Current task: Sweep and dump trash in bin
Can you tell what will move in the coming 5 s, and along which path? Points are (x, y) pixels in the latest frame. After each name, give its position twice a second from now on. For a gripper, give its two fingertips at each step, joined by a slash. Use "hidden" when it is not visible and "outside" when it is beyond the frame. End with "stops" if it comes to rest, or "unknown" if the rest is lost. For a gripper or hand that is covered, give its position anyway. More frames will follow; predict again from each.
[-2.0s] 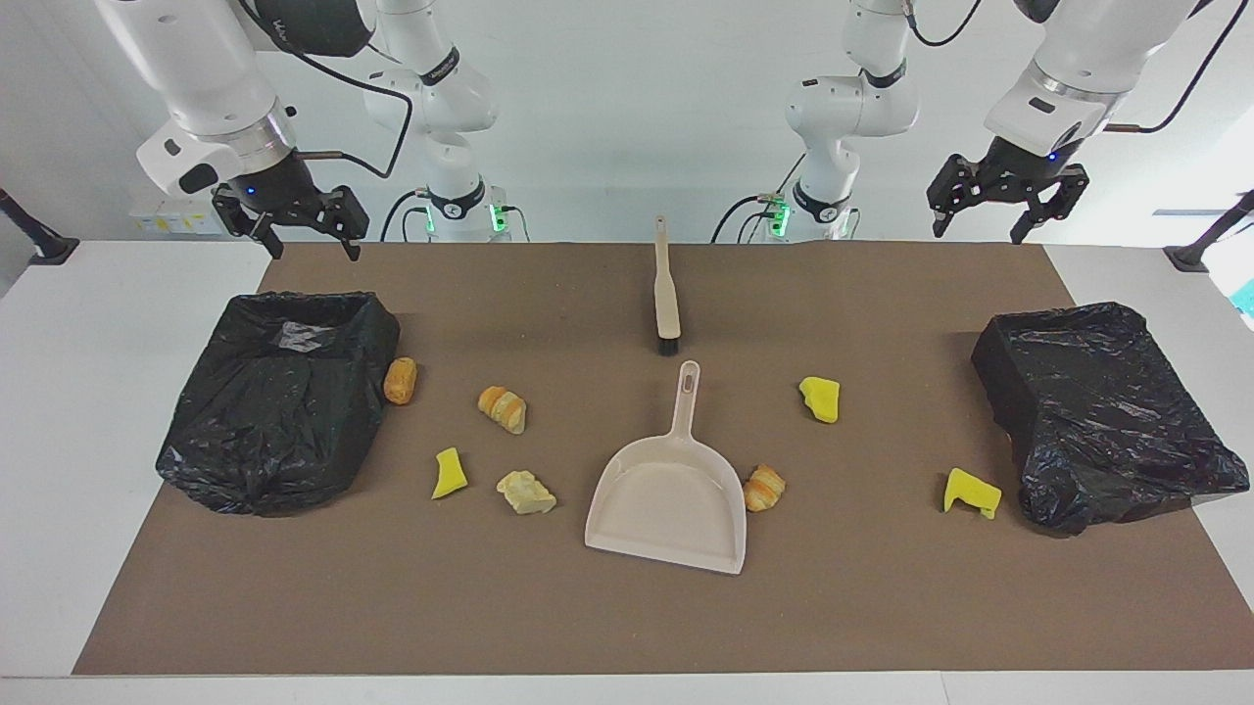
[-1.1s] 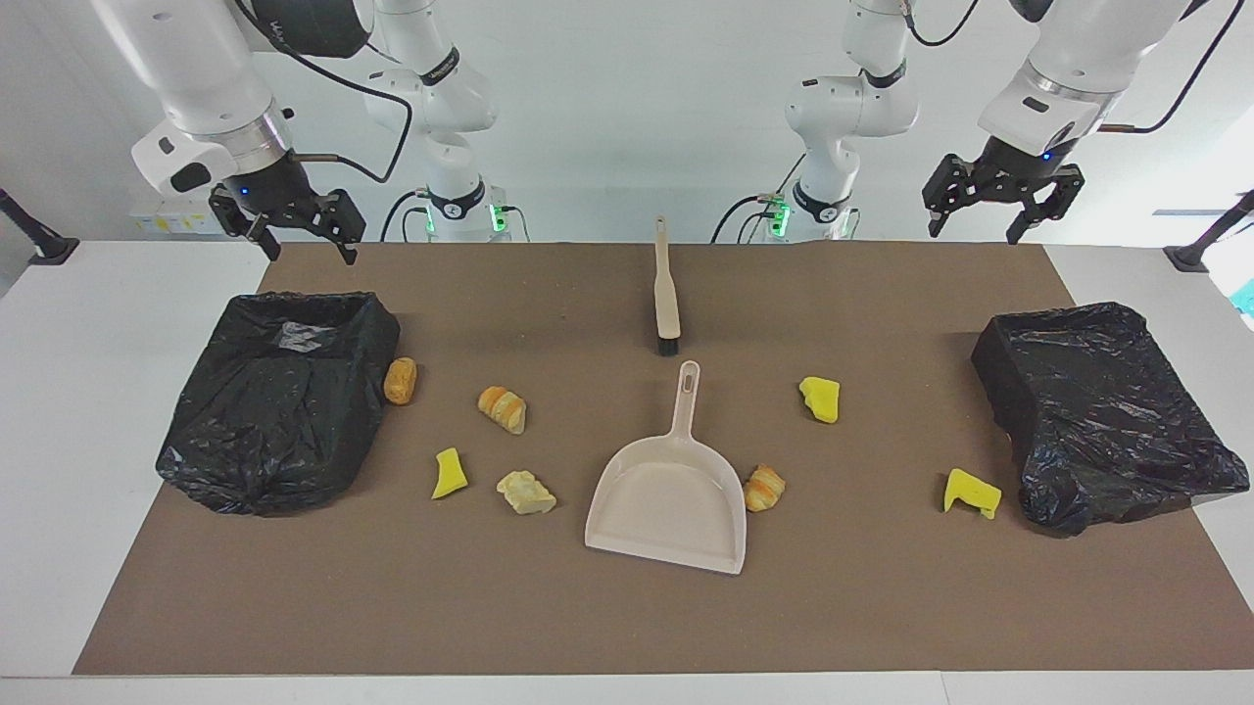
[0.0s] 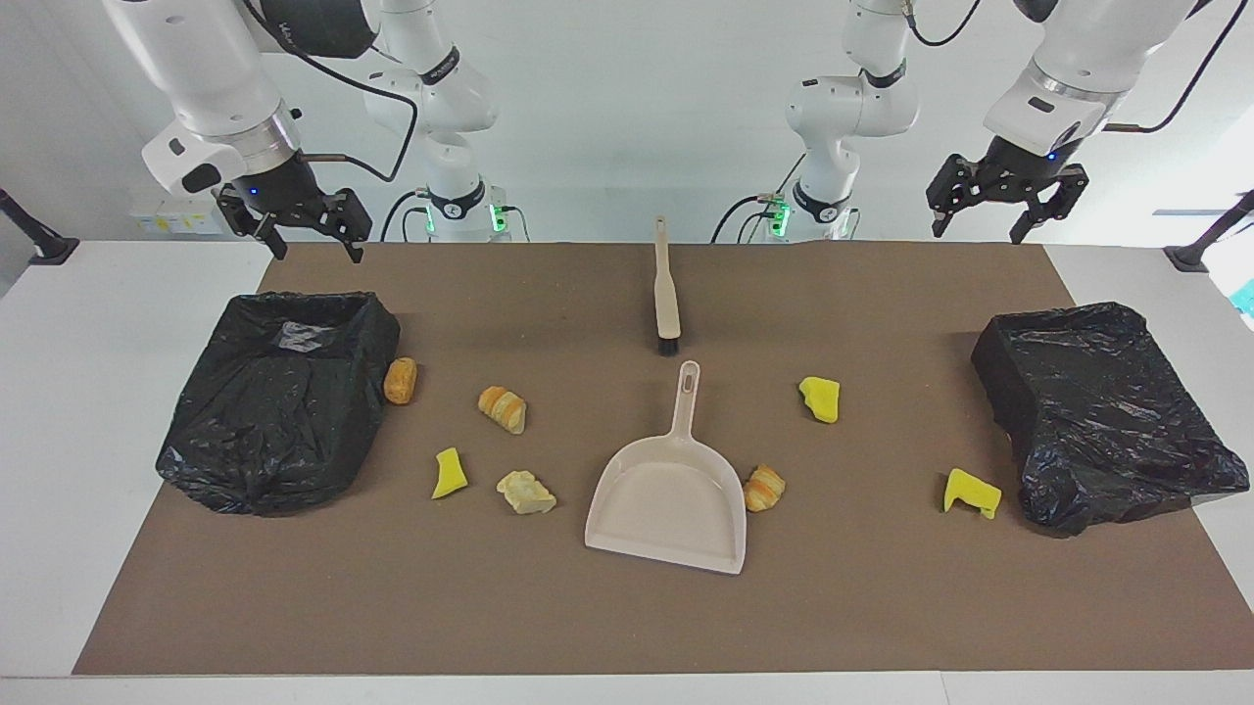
robot's left gripper: (941, 231)/(1013, 236) (941, 230)/(1013, 235) (924, 227)/(996, 234) (867, 222)/(935, 232) (791, 237)/(854, 247) (738, 243)/(796, 253) (703, 231)/(757, 241) (689, 234)/(740, 244) (669, 236)/(718, 245) (655, 239)/(702, 247) (648, 241)/(692, 249)
robot's right gripper: (286, 254)/(356, 257) (287, 254)/(357, 257) (289, 254)/(359, 257) (290, 254)/(360, 257) (292, 254)/(362, 256) (299, 253)/(369, 256) (304, 254)/(374, 255) (335, 261)/(406, 260) (415, 296)/(483, 296) (502, 346)/(565, 349) (561, 362)/(619, 371)

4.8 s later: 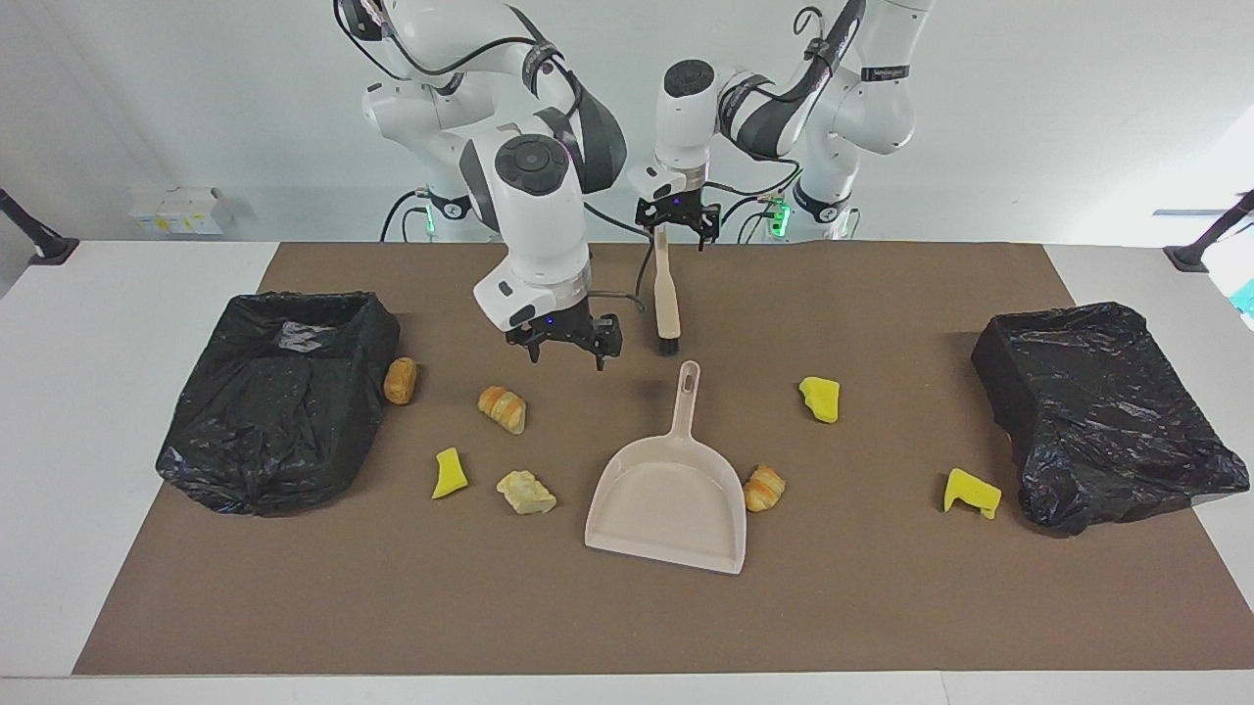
beige dustpan: (668, 492) (668, 492) (668, 492) (668, 492) (663, 493) (656, 496) (649, 501) (636, 496) (637, 465) (630, 420) (611, 403)
beige hand brush: (666, 294) (666, 294) hidden hidden hidden hidden hidden (666, 292) (714, 299) (809, 332) (907, 378)
robot's left gripper: (650, 240)/(696, 248) (645, 243)/(689, 250) (641, 242)/(685, 249) (654, 248)/(668, 250) (649, 246)/(672, 250) (648, 246)/(672, 250) (655, 250)/(667, 251) (674, 242)/(687, 243) (730, 252)/(744, 251) (795, 277)/(809, 275) (870, 313)/(885, 311)
robot's right gripper: (539, 358)/(598, 365) (606, 366)/(661, 377) (650, 385)/(704, 397) (665, 394)/(701, 401) (671, 400)/(689, 404) (667, 403)/(685, 407) (635, 402)/(655, 402) (580, 391)/(600, 385) (562, 371)/(578, 359) (548, 355)/(558, 341) (528, 383)/(532, 367)

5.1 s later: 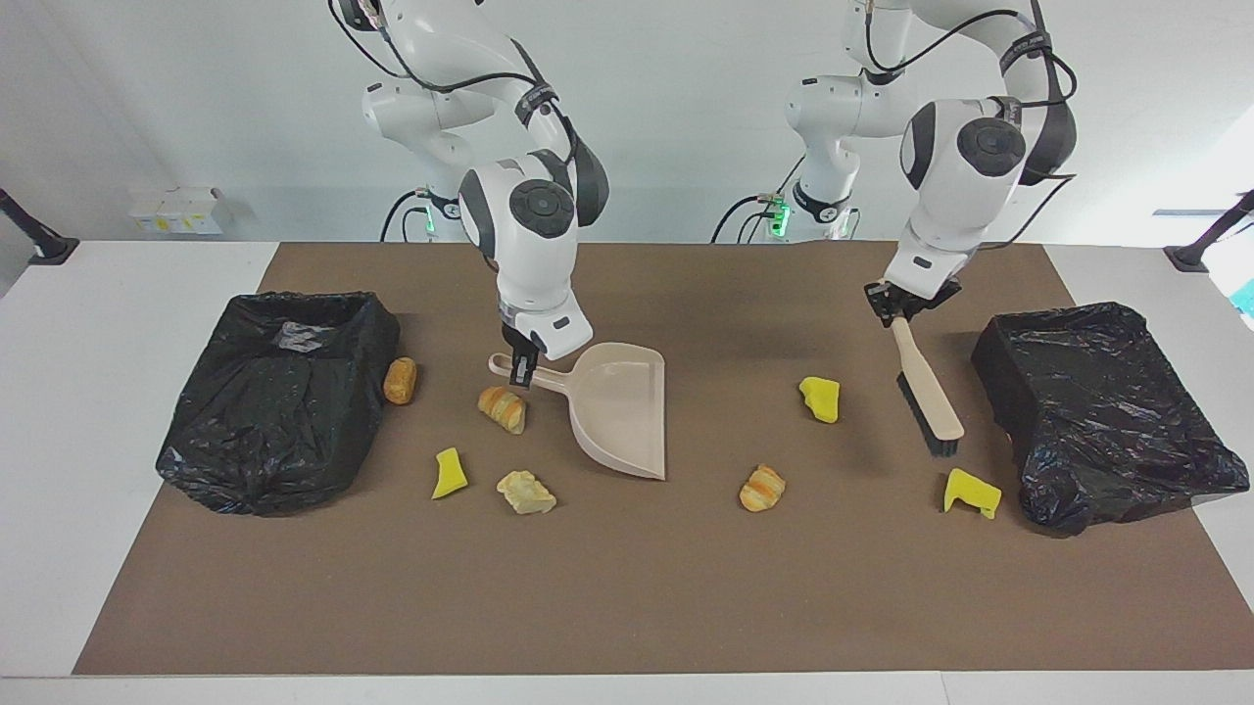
beige hand brush: (923, 386) (987, 419) (1005, 454) (982, 453) (912, 438) (854, 406) (821, 377) (819, 362) (832, 355) (819, 359) (735, 356)
chunky yellow sponge piece: (821, 398) (821, 398) (821, 398) (821, 398) (821, 398) (813, 393) (788, 380) (782, 380) (782, 380) (780, 380) (701, 375)
notched yellow sponge piece: (972, 492) (972, 492) (971, 491) (959, 487) (893, 462) (830, 433) (791, 414) (778, 417) (779, 417) (780, 417) (697, 412)
robot's left gripper: (886, 322)/(901, 320) (952, 358)/(969, 356) (975, 391)/(991, 389) (955, 386)/(971, 385) (899, 379)/(914, 378) (838, 344)/(852, 344) (800, 313)/(814, 314) (807, 300)/(821, 300) (815, 295)/(828, 295) (803, 310)/(816, 310) (715, 312)/(727, 312)

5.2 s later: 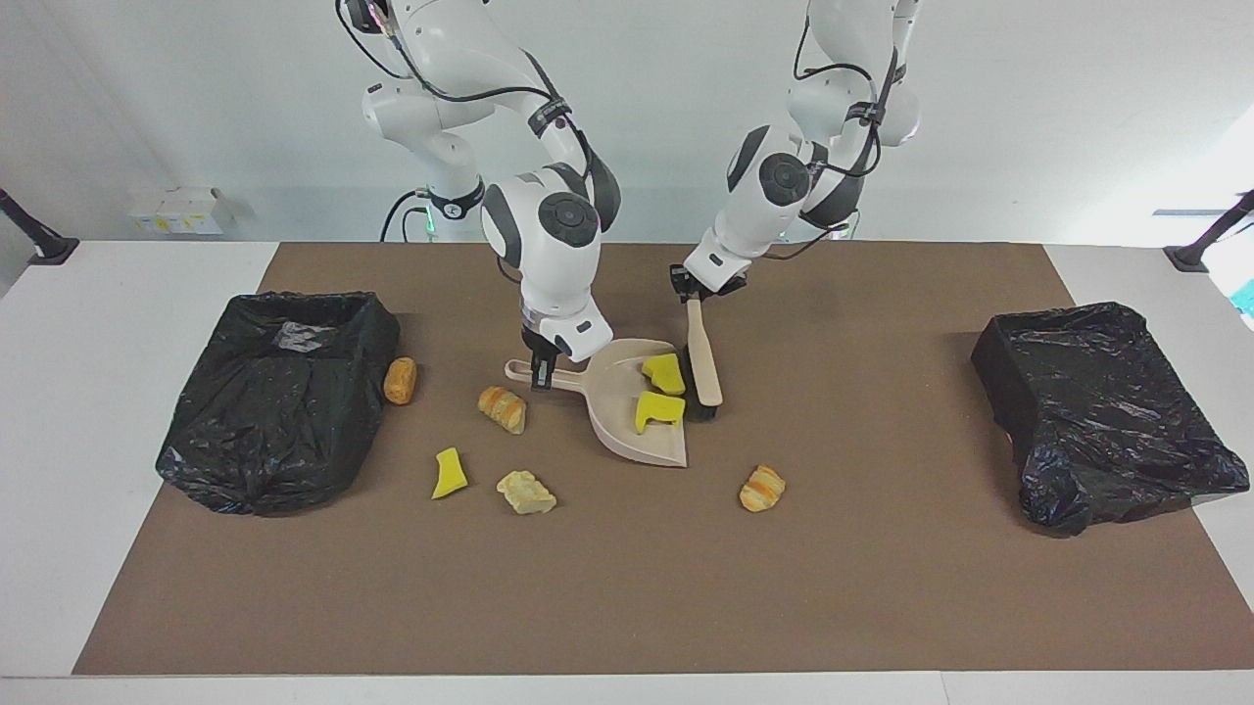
beige hand brush: (699, 352) (671, 343) (682, 353) (770, 411) (822, 471) (814, 473) (760, 433) (712, 386) (704, 361) (718, 337) (718, 304)
chunky yellow sponge piece: (664, 372) (639, 366) (640, 366) (641, 366) (641, 366) (641, 366) (641, 366) (635, 365) (626, 365) (625, 366) (611, 366)
notched yellow sponge piece: (658, 409) (637, 407) (637, 407) (637, 407) (637, 407) (637, 407) (637, 407) (630, 407) (621, 406) (619, 407) (601, 409)
small croissant piece: (764, 488) (764, 488) (764, 488) (764, 488) (764, 488) (761, 488) (718, 443) (670, 395) (657, 387) (658, 391) (644, 393)
robot's left gripper: (683, 301)/(696, 302) (646, 288)/(659, 288) (697, 312)/(710, 314) (790, 362)/(805, 365) (845, 409)/(861, 415) (842, 416)/(857, 422) (814, 380)/(826, 389) (740, 329)/(750, 338) (728, 309)/(741, 315) (729, 278)/(743, 282) (710, 234)/(724, 234)
robot's right gripper: (539, 390)/(541, 374) (540, 389)/(542, 373) (540, 389)/(542, 373) (541, 389)/(543, 373) (541, 389)/(543, 373) (541, 389)/(543, 373) (541, 389)/(543, 373) (541, 389)/(543, 373) (541, 389)/(543, 373) (540, 390)/(542, 373) (508, 384)/(513, 368)

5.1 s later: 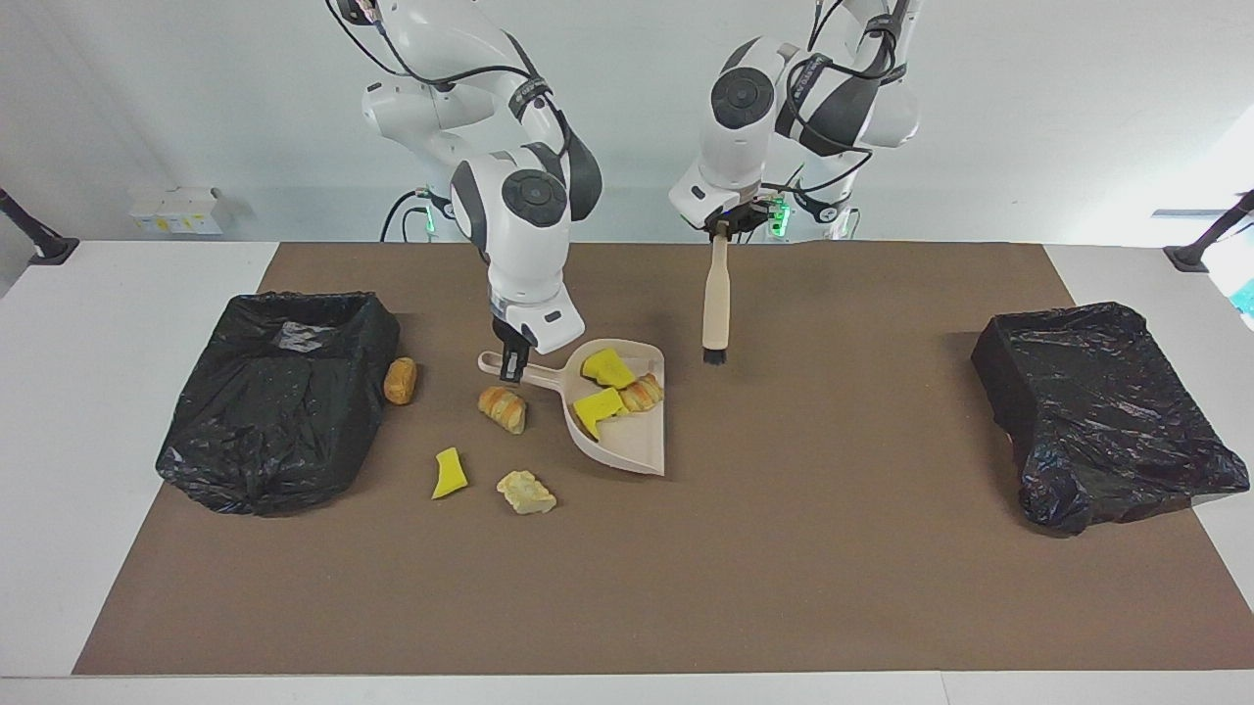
beige dustpan: (602, 401) (561, 400) (378, 401) (250, 374) (201, 355) (198, 345) (161, 320) (182, 327) (218, 333) (307, 366) (376, 381)
beige hand brush: (717, 298) (712, 287) (693, 286) (690, 286) (684, 288) (678, 284) stops
chunky yellow sponge piece: (607, 366) (568, 365) (396, 364) (274, 339) (232, 321) (268, 325) (247, 315) (284, 352) (272, 364) hidden (268, 364)
notched yellow sponge piece: (598, 409) (553, 408) (367, 409) (238, 382) (198, 365) (236, 372) (239, 397) stops
small croissant piece: (641, 394) (601, 394) (427, 395) (303, 372) (271, 366) (320, 380) (321, 380) (321, 380) (321, 380) hidden hidden
robot's left gripper: (706, 228)/(720, 229) (697, 233)/(710, 233) (671, 233)/(683, 233) (669, 237)/(681, 236) (667, 239)/(679, 238) (660, 238)/(689, 236) (669, 235)/(705, 232) (719, 248)/(768, 247) (749, 255)/(802, 254) (800, 273)/(859, 278) (853, 273)/(915, 282)
robot's right gripper: (497, 383)/(502, 366) (400, 385)/(407, 367) (253, 379)/(266, 361) (130, 340)/(145, 323) (80, 292)/(98, 277) (86, 268)/(105, 254) (41, 224)/(63, 211) (65, 247)/(84, 233) (93, 256)/(112, 242) (215, 282)/(237, 272) (360, 296)/(383, 290)

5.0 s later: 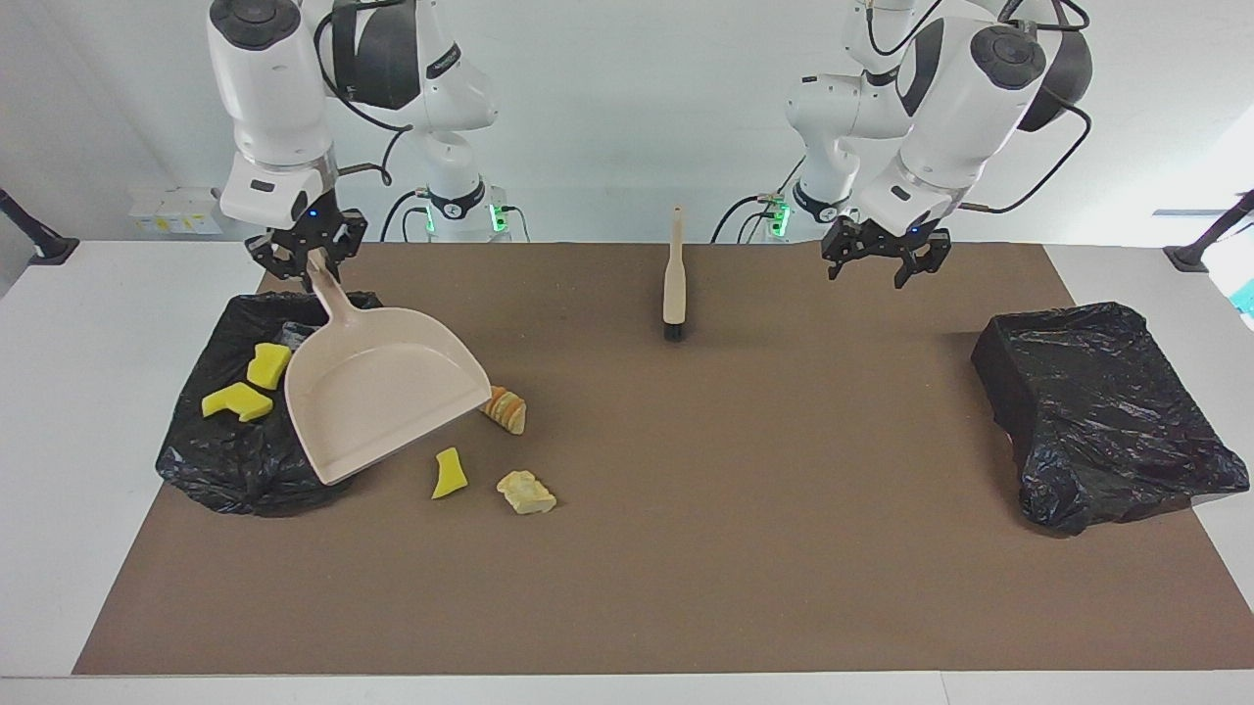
beige dustpan: (378, 382) (449, 412) (570, 453) (667, 488) (680, 497) stops
robot's left gripper: (854, 273)/(916, 282) (892, 261)/(960, 269) (893, 267)/(960, 274) (897, 266)/(966, 275) (914, 266)/(983, 274) (916, 262)/(986, 270) (917, 262)/(987, 269) (930, 263)/(1000, 268) stops
robot's right gripper: (364, 297)/(387, 291) (482, 333)/(504, 330) (606, 364)/(627, 364) (670, 405)/(689, 405) (654, 381)/(708, 381) (640, 303)/(696, 304) (649, 258)/(700, 260) (644, 236)/(691, 238) (653, 239)/(693, 241) (667, 244)/(680, 245) (665, 248)/(677, 250)

